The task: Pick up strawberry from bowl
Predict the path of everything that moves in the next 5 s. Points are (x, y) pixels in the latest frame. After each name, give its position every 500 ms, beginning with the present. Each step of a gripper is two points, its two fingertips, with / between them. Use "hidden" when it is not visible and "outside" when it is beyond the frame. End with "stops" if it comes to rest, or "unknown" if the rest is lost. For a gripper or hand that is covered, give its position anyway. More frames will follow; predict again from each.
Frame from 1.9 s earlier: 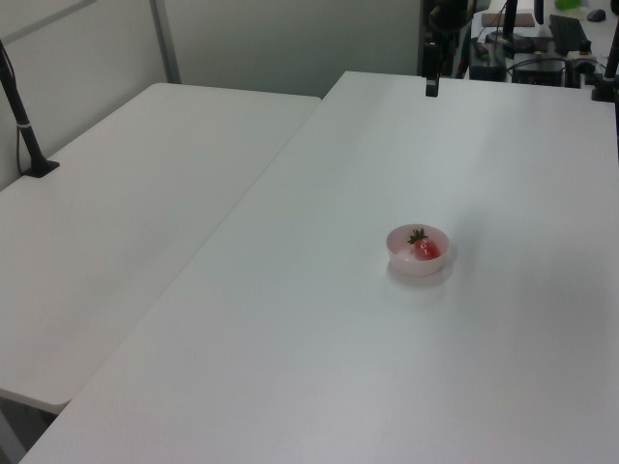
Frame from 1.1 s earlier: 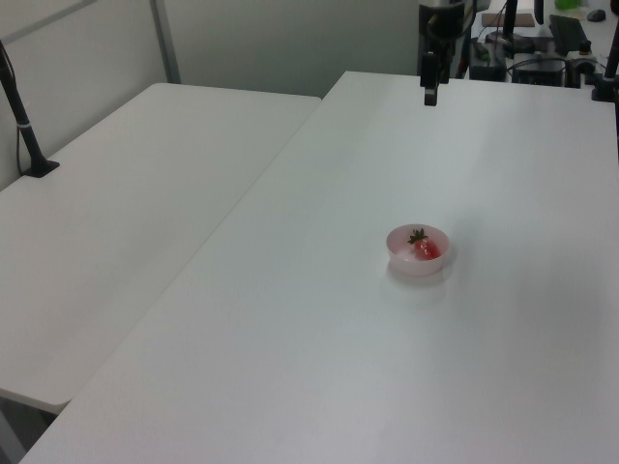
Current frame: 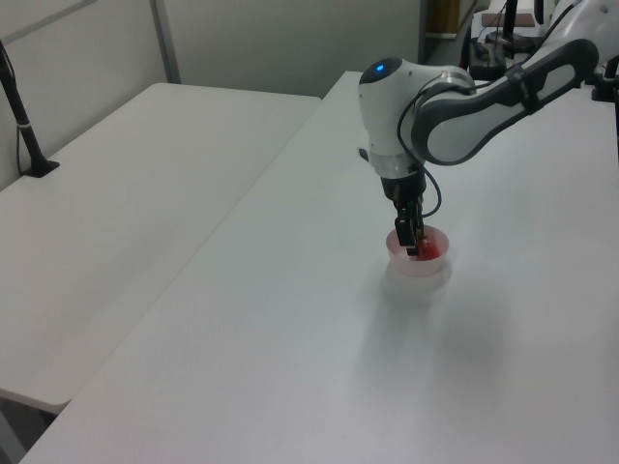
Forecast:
red strawberry: (425, 246) (425, 249) (427, 249) (428, 249) (429, 249) (430, 248) (447, 243) (458, 241) stops
pink bowl: (418, 249) (419, 249) (426, 246) (426, 246) (421, 250) (422, 248) (435, 243) (442, 241) stops
gripper: (418, 229)/(413, 253) (418, 244)/(414, 268) (414, 253)/(413, 264) (414, 252)/(412, 264) (427, 225)/(422, 254) (432, 229)/(427, 259) (438, 247)/(436, 266) (437, 254)/(437, 260) (436, 233)/(439, 251) (439, 223)/(454, 247) (443, 228)/(454, 241)

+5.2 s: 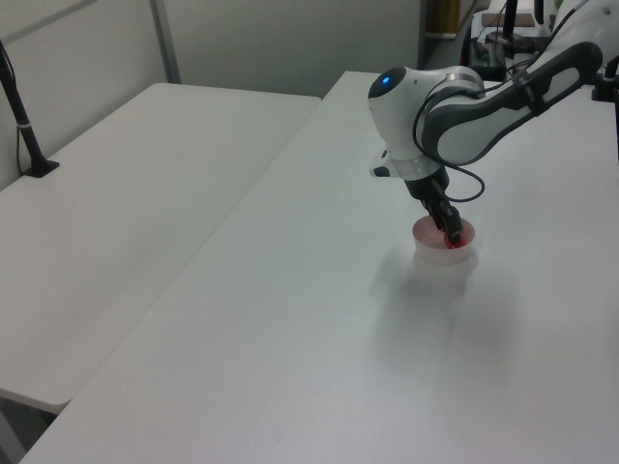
red strawberry: (454, 238) (454, 237) (454, 237) (453, 236) (451, 234) (451, 234) (450, 234) (444, 236) (436, 238) stops
gripper: (443, 228)/(455, 241) (444, 229)/(455, 240) (443, 227)/(451, 235) (438, 215)/(461, 233) (441, 216)/(464, 232) (443, 223)/(463, 237) (448, 229)/(462, 239) (449, 229)/(459, 237) (443, 222)/(450, 228) (440, 211)/(451, 219) (434, 223)/(450, 238)

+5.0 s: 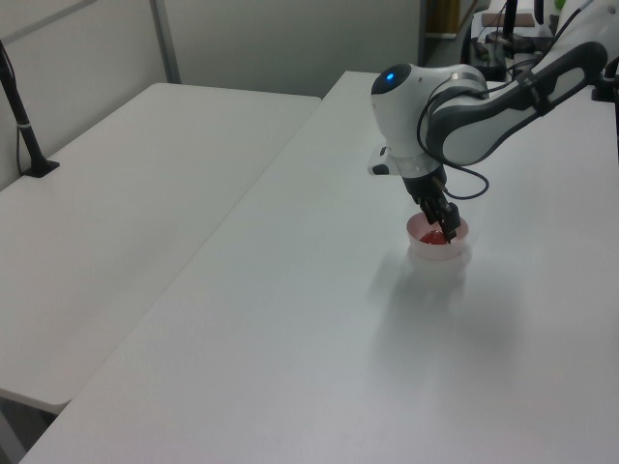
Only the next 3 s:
red strawberry: (436, 238) (433, 238) (432, 237) (426, 204) (413, 153) stops
gripper: (434, 222)/(451, 237) (427, 229)/(442, 245) (430, 234)/(439, 244) (428, 206)/(437, 216) (411, 142)/(415, 153) (417, 151)/(417, 161) (415, 138)/(411, 160)

